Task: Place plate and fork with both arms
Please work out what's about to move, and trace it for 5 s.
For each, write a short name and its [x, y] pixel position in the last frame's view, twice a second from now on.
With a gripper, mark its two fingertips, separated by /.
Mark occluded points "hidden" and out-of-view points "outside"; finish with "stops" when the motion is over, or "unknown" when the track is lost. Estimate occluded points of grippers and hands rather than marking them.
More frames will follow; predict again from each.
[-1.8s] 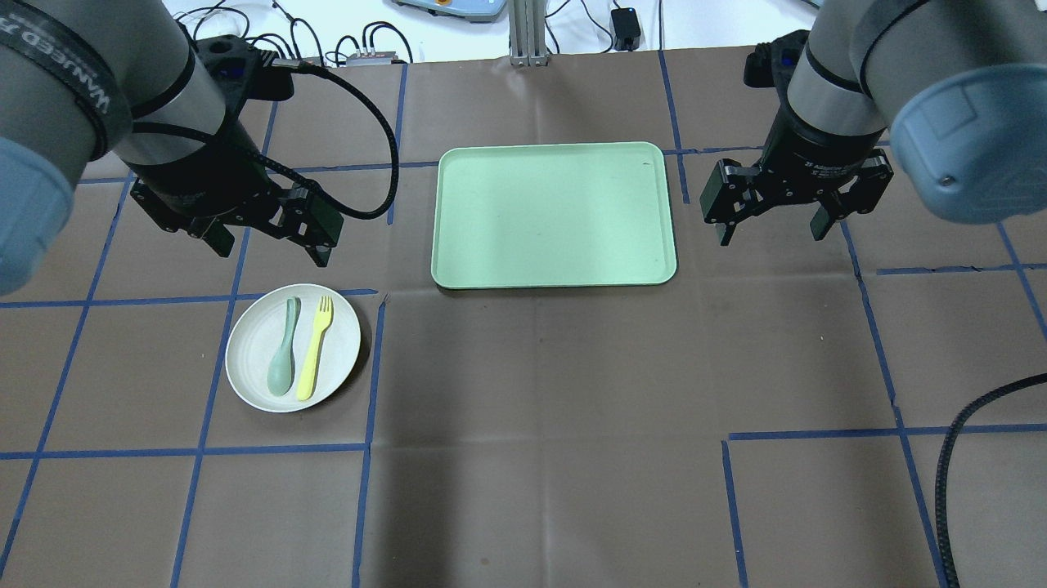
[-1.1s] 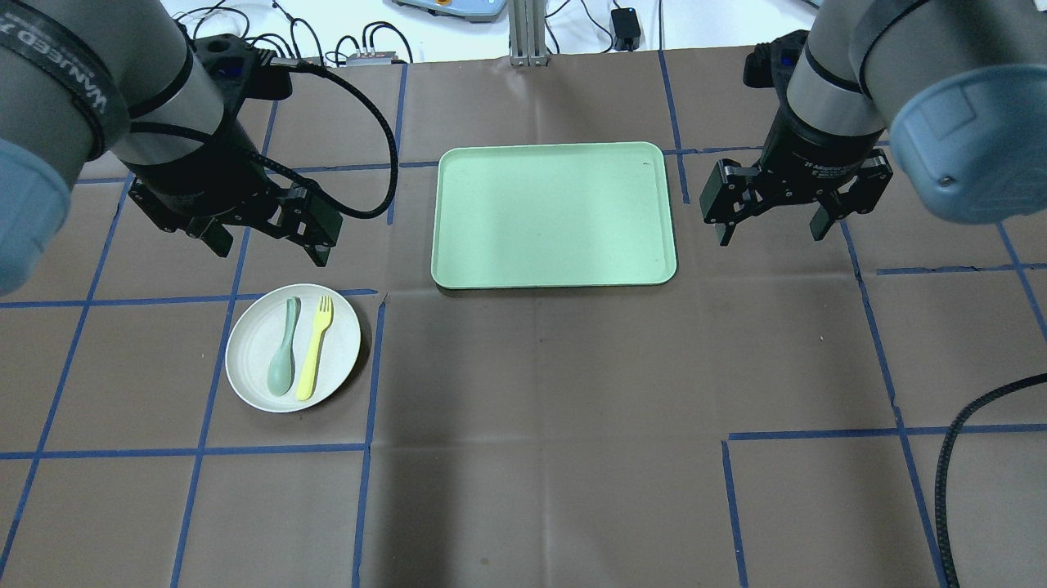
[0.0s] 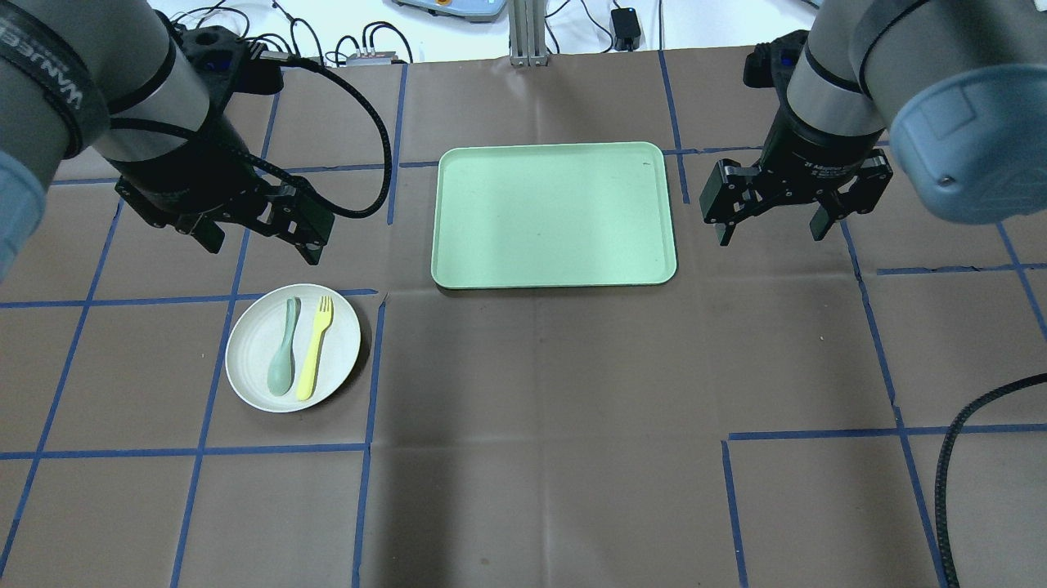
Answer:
robot's left gripper: [220, 243]/[310, 255] [196, 266]/[282, 272] [184, 312]/[253, 312] [197, 320]/[255, 324] [188, 318]/[239, 322] [190, 322]/[238, 323] [209, 319]/[254, 317] [220, 318]/[262, 315] [223, 323]/[260, 319] [225, 329]/[255, 325] [242, 330]/[244, 330]

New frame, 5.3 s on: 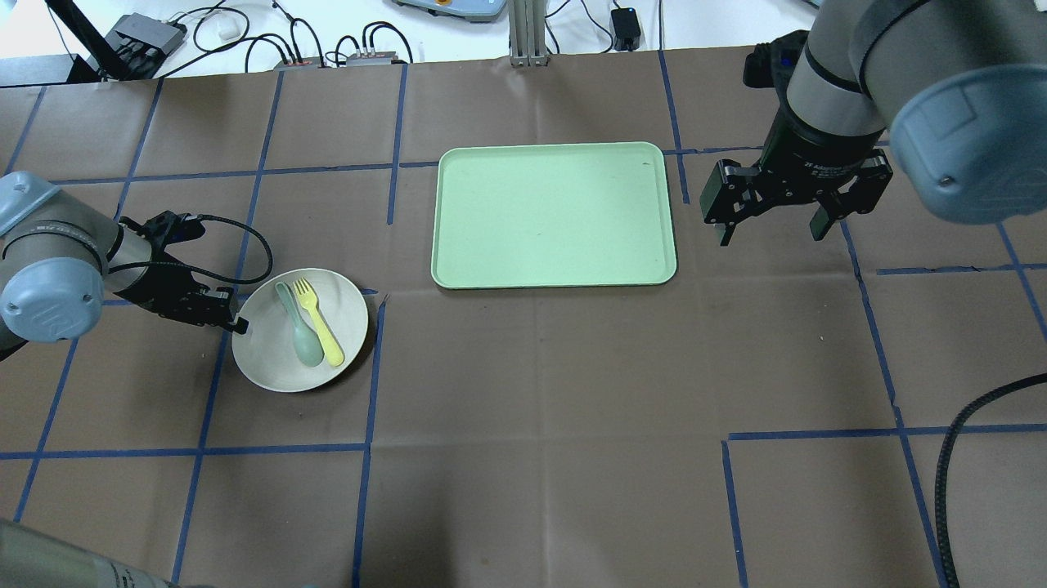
white round plate: [299, 330] [316, 307] [361, 279] [440, 232] [516, 206] [529, 205] stops
yellow plastic fork: [319, 322] [334, 298] [379, 271] [454, 227] [528, 204] [540, 203] stops
pale green spoon: [301, 328] [318, 304] [362, 276] [438, 231] [511, 205] [524, 203] stops
robot's left gripper: [242, 328]/[244, 327] [255, 306]/[257, 306] [318, 259]/[320, 259] [401, 210]/[403, 210] [462, 197]/[464, 197] [473, 196]/[475, 196] [476, 194]/[480, 194] [461, 189]/[488, 188] [383, 170]/[439, 175] [304, 204]/[375, 211] [242, 230]/[320, 238]

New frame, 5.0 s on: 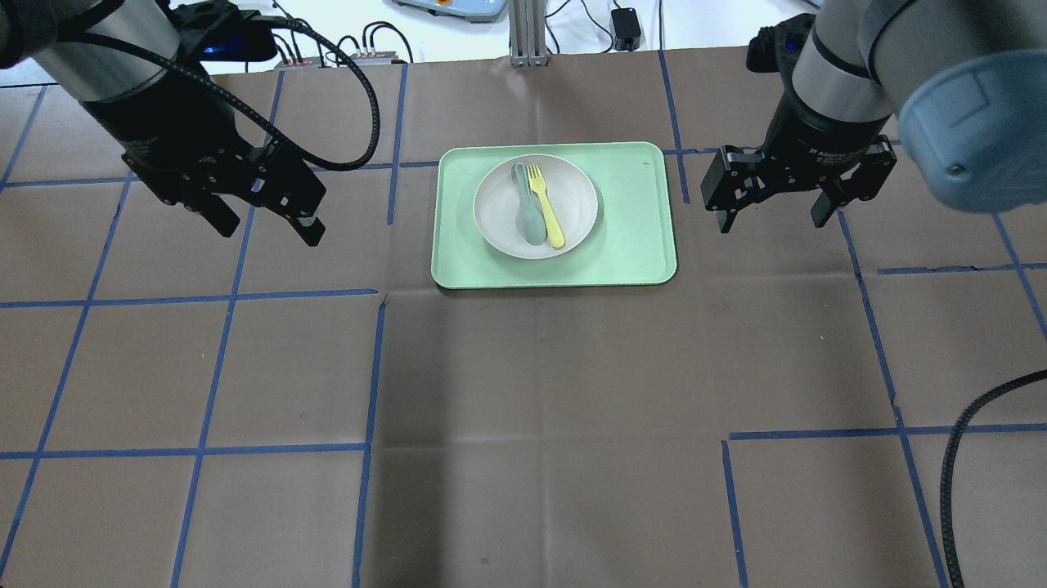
robot's left gripper: [240, 231]/[318, 238] [208, 259]/[296, 257] [212, 262]/[300, 257] [213, 264]/[301, 259] [214, 265]/[302, 260] [217, 266]/[304, 261] [223, 267]/[310, 263] [226, 266]/[312, 264] [227, 264]/[312, 266] [224, 261]/[309, 263] [224, 246]/[309, 248]
robot's right gripper: [727, 227]/[812, 222] [721, 198]/[807, 193] [663, 160]/[743, 154] [579, 140]/[650, 135] [550, 147]/[616, 141] [539, 165]/[598, 161] [534, 189]/[584, 185] [539, 205]/[582, 201] [548, 208]/[574, 206] stops

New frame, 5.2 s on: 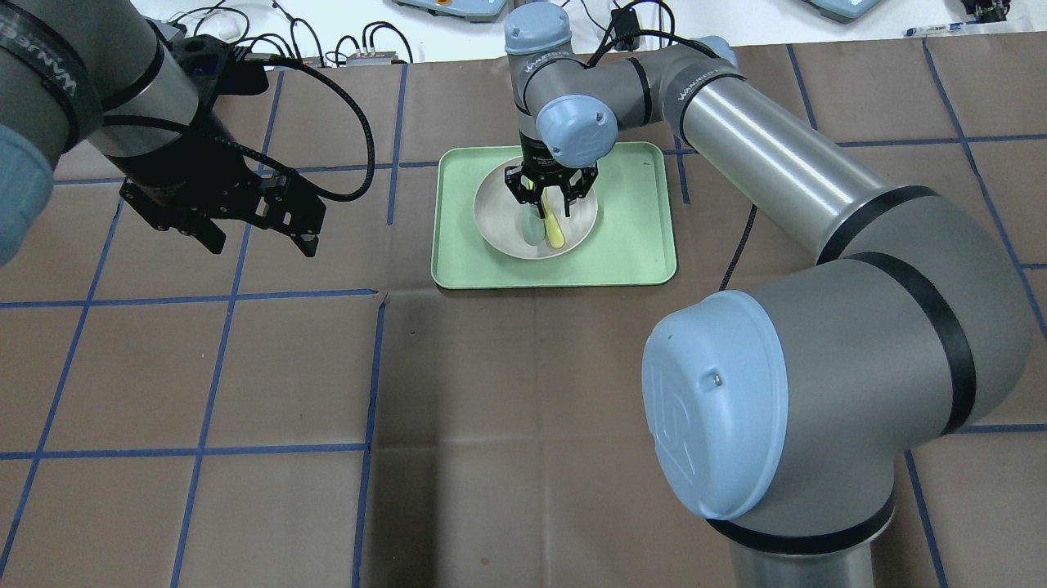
yellow plastic fork: [545, 206] [545, 206] [546, 206] [547, 204] [547, 197] [548, 191] [562, 186] [610, 185] [635, 190] [643, 198] [639, 203]
robot's right gripper: [548, 213]/[571, 211] [545, 214]/[568, 212] [540, 220]/[563, 217] [543, 219]/[565, 217] [549, 217]/[561, 216] [546, 212]/[558, 211] [549, 194]/[561, 193] [587, 189]/[601, 189] [640, 205]/[654, 205] [635, 215]/[647, 216] [636, 214]/[650, 215]

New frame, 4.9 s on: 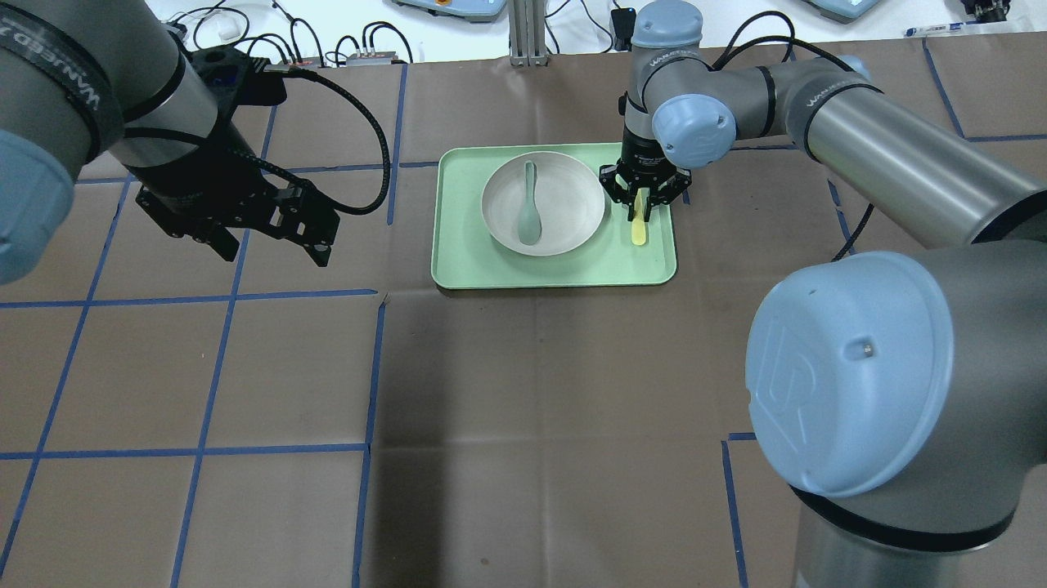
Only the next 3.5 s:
robot's right gripper: [636, 216]/[648, 217] [628, 198]/[674, 200] [655, 182]/[720, 180] [701, 206]/[778, 202] [730, 227]/[815, 225] [748, 223]/[835, 225] [740, 230]/[827, 231] [735, 232]/[822, 232]

